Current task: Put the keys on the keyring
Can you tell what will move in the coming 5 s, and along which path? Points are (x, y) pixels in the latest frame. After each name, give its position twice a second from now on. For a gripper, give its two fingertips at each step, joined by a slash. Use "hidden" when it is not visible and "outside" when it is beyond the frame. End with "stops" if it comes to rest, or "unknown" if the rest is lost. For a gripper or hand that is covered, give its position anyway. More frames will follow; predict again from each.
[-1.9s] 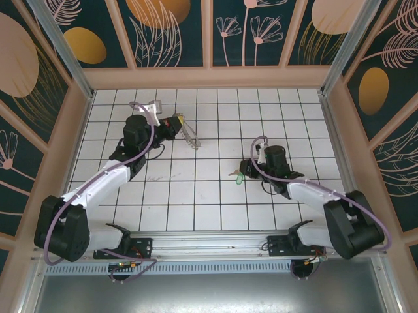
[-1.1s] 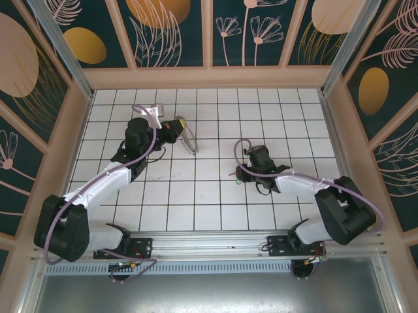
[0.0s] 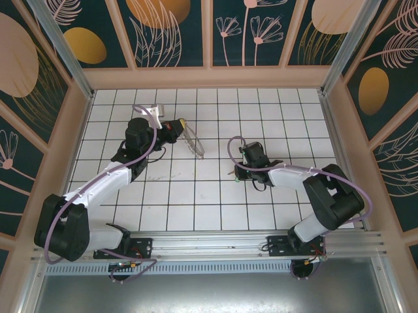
large metal keyring with small rings: (192, 139) (191, 140) (193, 138) (205, 141) (217, 145) (222, 146) (220, 144) (222, 146) stops
key with green tag: (236, 175) (236, 175) (242, 150) (241, 142) (241, 142) (241, 144) (239, 144) (234, 141) (229, 138) stops
robot's left gripper: (183, 122)/(183, 122) (183, 122)/(183, 122) (187, 123)/(187, 123) (201, 124)/(201, 124) (217, 130)/(217, 130) (225, 130)/(225, 130) (222, 126)/(222, 126) (223, 128)/(223, 128) stops
robot's right gripper: (238, 169)/(241, 169) (239, 168)/(239, 168) (242, 144)/(242, 144) (240, 133)/(240, 133) (244, 134)/(244, 134) (241, 137)/(241, 137) (241, 137)/(241, 137) (232, 130)/(232, 130) (228, 128)/(228, 128) (227, 126)/(227, 126) (227, 125)/(227, 124)

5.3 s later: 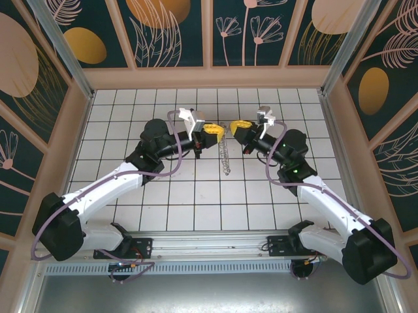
robot's right gripper: (232, 124)/(232, 124) (236, 125)/(236, 124) (233, 126)/(233, 126) (229, 129)/(229, 129) (228, 129)/(228, 129) (228, 129)/(228, 129) (228, 128)/(228, 128) (230, 127)/(230, 127) (231, 125)/(231, 125) (232, 129)/(232, 129) (231, 135)/(233, 132)

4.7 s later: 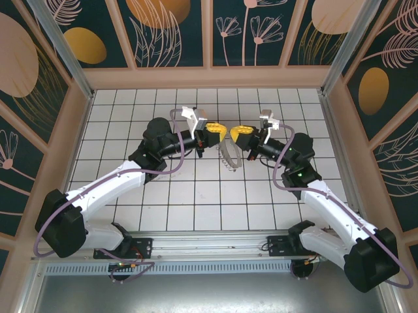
robot's left gripper: (226, 129)/(226, 129) (226, 127)/(226, 127) (227, 127)/(227, 127) (230, 129)/(230, 129) (231, 128)/(231, 128) (231, 128)/(231, 128) (231, 127)/(231, 127) (231, 125)/(231, 125) (231, 123)/(231, 123) (230, 121)/(230, 121) (230, 119)/(230, 119)
robot's right gripper: (232, 131)/(232, 130) (237, 136)/(239, 131) (242, 134)/(245, 127) (240, 137)/(244, 131) (235, 140)/(238, 134) (232, 139)/(234, 136) (231, 139)/(231, 139) (225, 138)/(225, 138) (228, 141)/(232, 136) (242, 140)/(247, 134) (239, 137)/(245, 132)

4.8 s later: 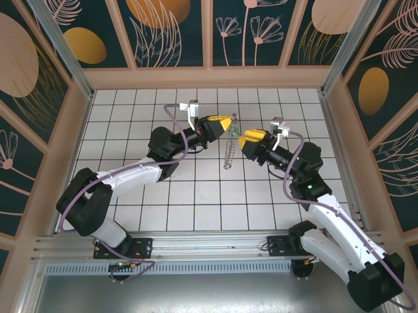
large metal keyring with small rings: (231, 142) (230, 142) (228, 141) (224, 136) (220, 131) (220, 132) (221, 142) (229, 134) (233, 131) (228, 140) (231, 135)
key with green tag: (234, 134) (234, 132) (233, 129) (231, 128) (229, 126) (228, 125) (231, 129) (232, 124) (235, 126) stops
robot's left gripper: (229, 119)/(229, 119) (231, 120)/(231, 120) (232, 120)/(232, 120) (231, 118)/(231, 118) (230, 116)/(230, 116) (227, 111)/(227, 111) (230, 115)/(230, 115) stops
robot's right gripper: (240, 137)/(246, 132) (236, 137)/(242, 131) (232, 132)/(233, 131) (229, 133)/(229, 133) (225, 130)/(225, 130) (221, 126)/(221, 126) (225, 135)/(229, 130) (244, 130)/(249, 126) (240, 119)/(243, 117) (239, 115)/(240, 114) (238, 113)/(239, 113)

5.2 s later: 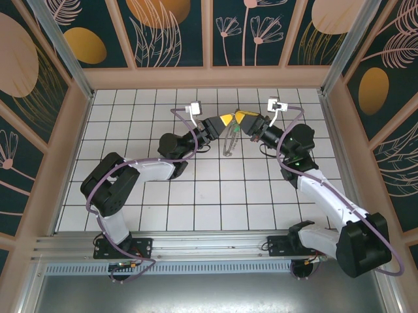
large metal keyring with small rings: (232, 134) (229, 137) (230, 138) (229, 138) (228, 137) (228, 138) (226, 140) (226, 139) (227, 136) stops
robot's left gripper: (231, 116)/(231, 116) (231, 116)/(231, 116) (231, 117)/(231, 117) (231, 117)/(231, 117) (231, 116)/(231, 116) (226, 112)/(226, 112) (219, 101)/(222, 103) (216, 104)/(219, 109) (222, 112)/(223, 115) stops

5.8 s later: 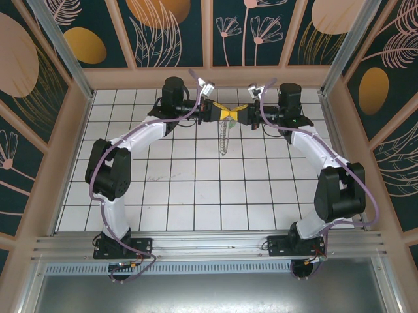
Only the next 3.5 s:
large metal keyring with small rings: (225, 134) (229, 136) (234, 139) (232, 135) (232, 133) (231, 133) (228, 133) (226, 129)
key with green tag: (231, 123) (235, 127) (240, 131) (240, 126) (239, 125) (237, 126) (230, 128) (225, 127)
robot's left gripper: (228, 113)/(228, 113) (229, 113)/(229, 113) (233, 119)/(233, 119) (234, 115)/(234, 115) stops
robot's right gripper: (231, 113)/(231, 113) (231, 113)/(231, 113) (237, 110)/(239, 107) (249, 118)/(252, 115) (239, 127)/(242, 122) (235, 124)/(236, 121) (232, 126)/(232, 126) (226, 124)/(226, 124)

